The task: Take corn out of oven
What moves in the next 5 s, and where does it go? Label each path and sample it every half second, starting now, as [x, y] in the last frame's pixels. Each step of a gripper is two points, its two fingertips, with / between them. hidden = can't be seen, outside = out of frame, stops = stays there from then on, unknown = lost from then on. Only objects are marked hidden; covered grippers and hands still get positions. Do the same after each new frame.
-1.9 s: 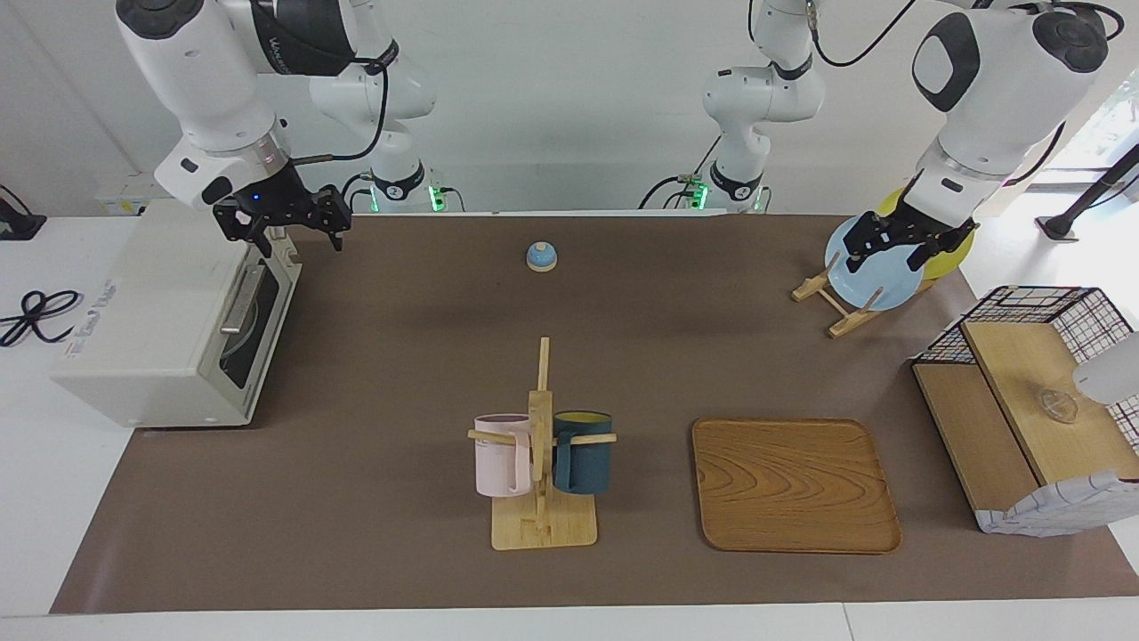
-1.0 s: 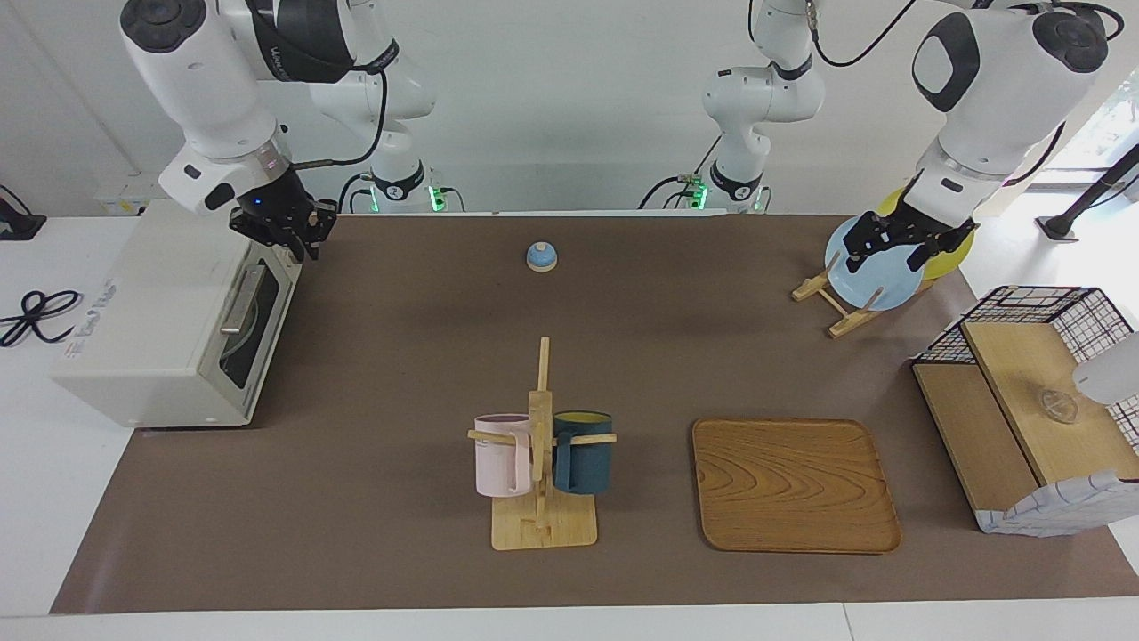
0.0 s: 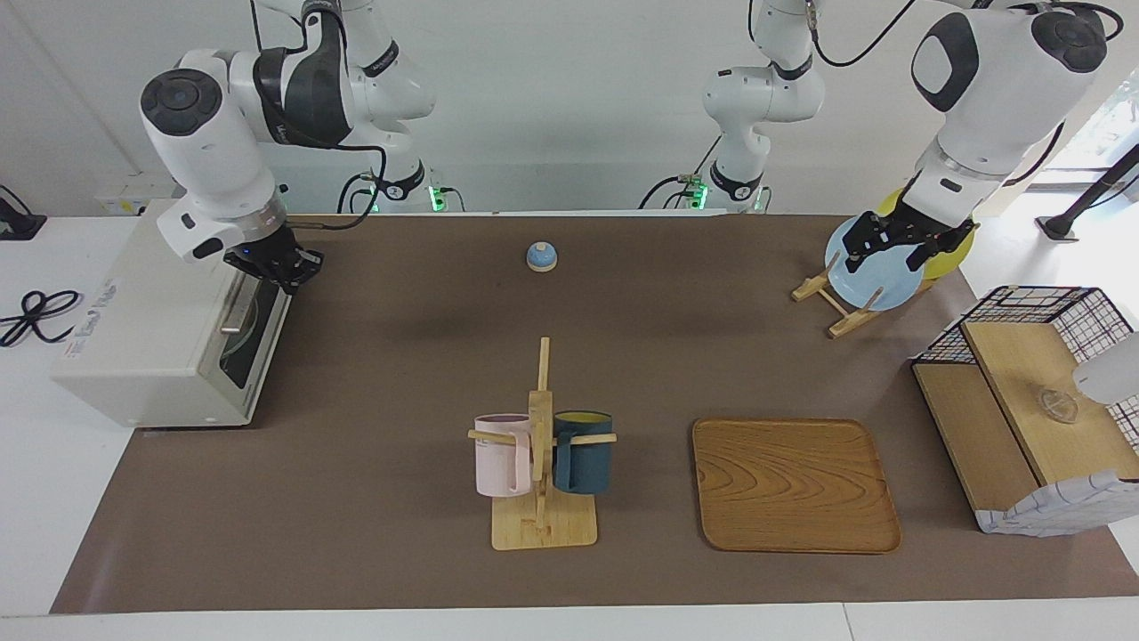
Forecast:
oven door with glass window: [260, 331] [260, 331] [260, 331] [260, 331] [265, 331] [275, 332] [299, 340] [313, 351] stops
yellow corn cob: hidden hidden hidden hidden hidden [229, 320] [238, 321] [262, 324] stops
robot's right gripper: [291, 290]/[291, 290] [283, 296]/[283, 296] [254, 294]/[254, 295] [238, 294]/[239, 294] [239, 299]/[240, 299] [296, 313]/[297, 313] [342, 339]/[343, 339] [365, 350]/[365, 350] [356, 339]/[358, 339] [309, 329]/[337, 330] [309, 332]/[330, 333]

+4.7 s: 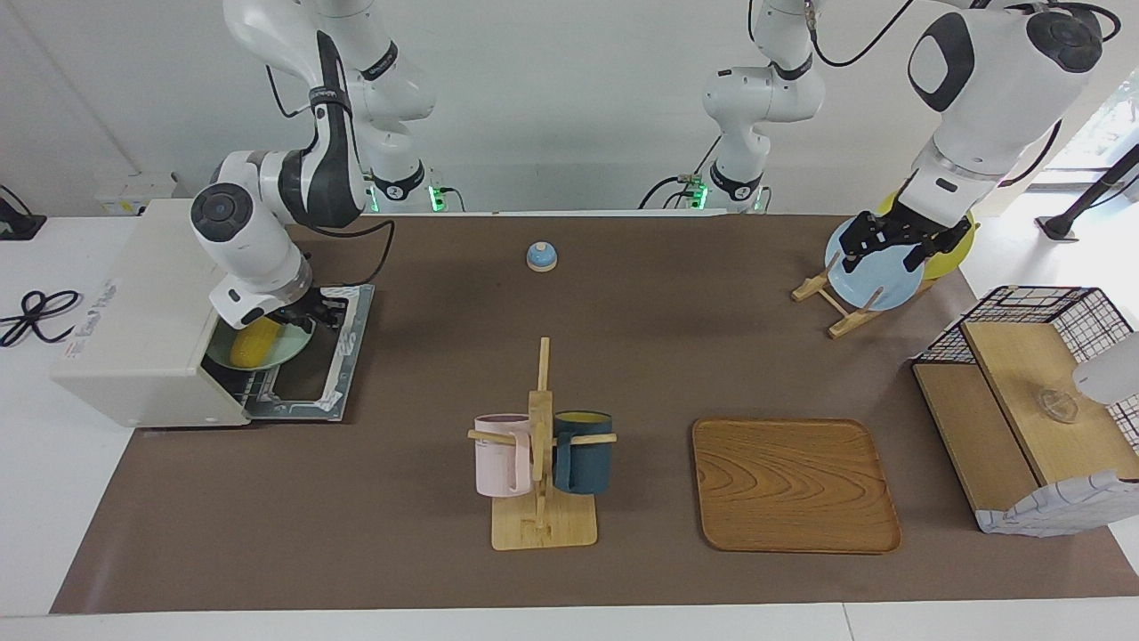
light green plate: [256, 328] [261, 329] [272, 335] [380, 309] [491, 300] [568, 321] [590, 337] [605, 347] stops
yellow corn cob: [262, 324] [267, 327] [267, 331] [374, 305] [484, 296] [563, 318] [596, 333] [614, 343] [602, 342] stops
robot's left gripper: [852, 268]/[910, 265] [854, 268]/[911, 265] [854, 268]/[911, 265] [854, 268]/[911, 265] [854, 268]/[912, 265] [855, 268]/[913, 265] [856, 268]/[914, 265] [856, 268]/[914, 265] [819, 275]/[877, 275] [675, 310]/[729, 313] [591, 331]/[638, 341]
robot's right gripper: [309, 330]/[334, 330] [315, 332]/[322, 332] [323, 322]/[325, 322] [411, 306]/[413, 306] [552, 294]/[554, 295] [625, 326]/[626, 326] [646, 338]/[648, 338] [639, 343]/[657, 343] [518, 342]/[538, 345] [421, 356]/[438, 358] [388, 356]/[388, 356]

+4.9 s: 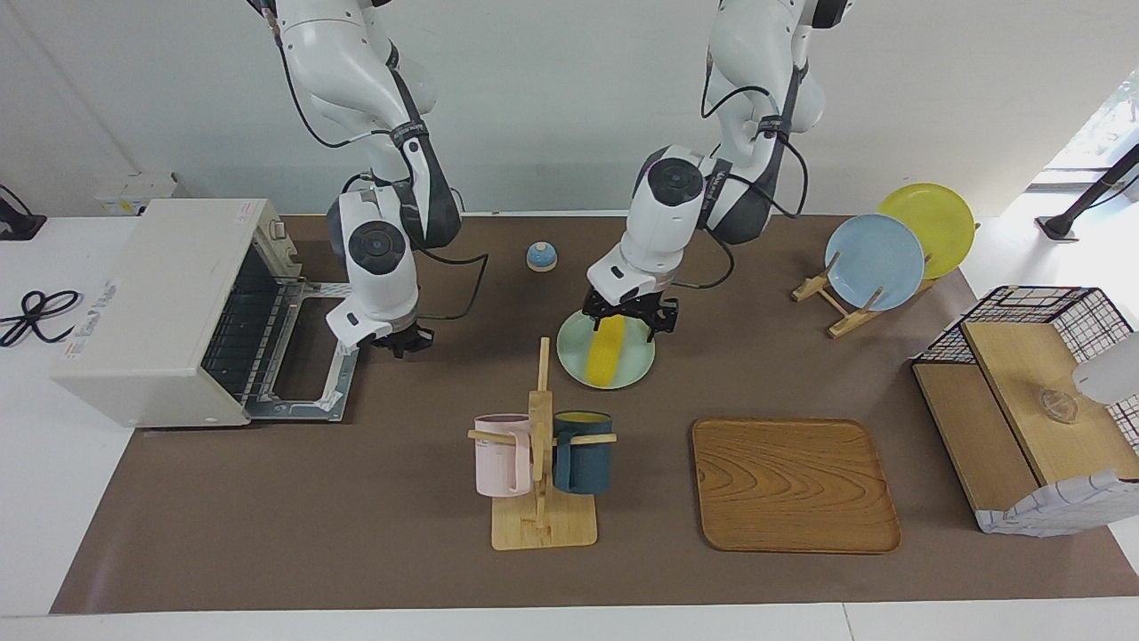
oven door with glass window: [313, 351] [313, 351] [298, 342] [273, 333] [261, 331] stops
yellow corn cob: [605, 345] [604, 345] [618, 351] [708, 364] [784, 423] [800, 473] [801, 483] stops
robot's left gripper: [600, 330]/[649, 339] [583, 333]/[627, 344] [595, 342]/[623, 349] [685, 347]/[715, 349] [769, 421]/[798, 417] [781, 476]/[810, 474] [778, 479]/[818, 476] [838, 399]/[892, 394] [873, 267]/[932, 263] [861, 231]/[915, 227] [860, 250]/[915, 245]
robot's right gripper: [398, 355]/[399, 355] [364, 358]/[364, 358] [352, 348]/[353, 348] [265, 303]/[265, 303] [247, 299]/[247, 299] [243, 283]/[262, 282] [240, 259]/[306, 254] [259, 256]/[324, 252] [261, 258]/[327, 254] [257, 257]/[323, 254] [249, 253]/[314, 252]

